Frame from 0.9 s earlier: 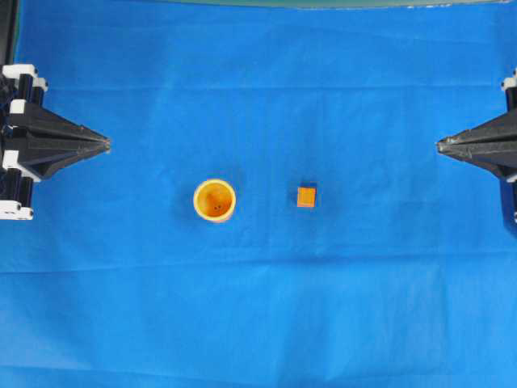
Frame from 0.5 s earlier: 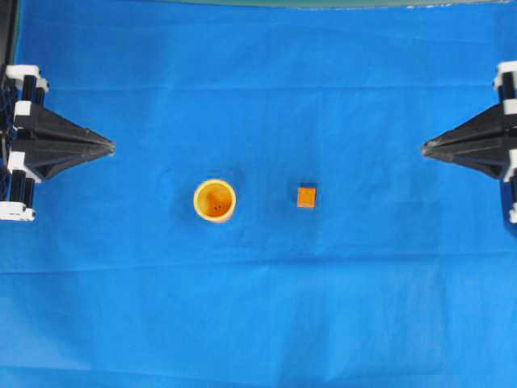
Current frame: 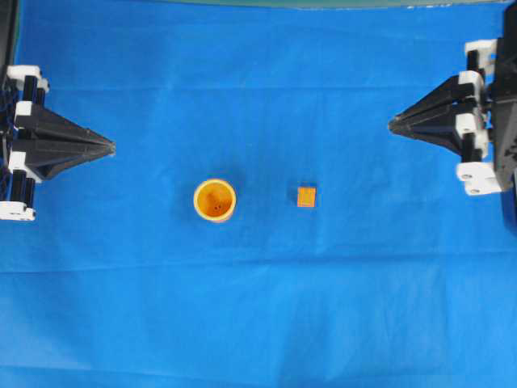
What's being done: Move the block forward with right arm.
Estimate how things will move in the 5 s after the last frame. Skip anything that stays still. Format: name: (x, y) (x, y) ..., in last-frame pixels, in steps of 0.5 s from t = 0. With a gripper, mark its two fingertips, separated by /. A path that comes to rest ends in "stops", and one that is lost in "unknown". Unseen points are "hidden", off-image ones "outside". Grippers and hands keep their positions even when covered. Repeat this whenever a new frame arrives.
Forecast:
orange block: (306, 196) (306, 196) (306, 196) (306, 196) (306, 196) (306, 196) (316, 196) (329, 195) (338, 196) (334, 222) (317, 271)
robot's left gripper: (93, 157)/(92, 167) (92, 155)/(91, 165) (89, 153)/(88, 163) (88, 153)/(88, 163) (88, 153)/(88, 163) (87, 152)/(86, 162) (87, 151)/(86, 162) (88, 153)/(87, 163) (90, 153)/(89, 163) (88, 152)/(87, 162) (84, 150)/(83, 160)
robot's right gripper: (374, 140)/(376, 122) (343, 171)/(352, 118) (307, 195)/(311, 143) (301, 219)/(301, 170) (294, 228)/(293, 181) (286, 230)/(284, 184) (286, 226)/(285, 189) (294, 219)/(292, 182) (314, 228)/(310, 185) (302, 255)/(297, 209) (292, 311)/(285, 261)

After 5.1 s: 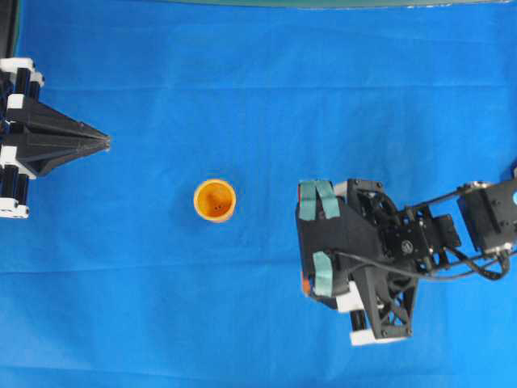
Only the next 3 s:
orange block: (313, 282) (323, 311) (331, 335) hidden hidden hidden hidden
robot's right gripper: (292, 316)/(285, 267) (306, 352)/(295, 301) (314, 382)/(299, 330) outside/(290, 363) outside outside outside

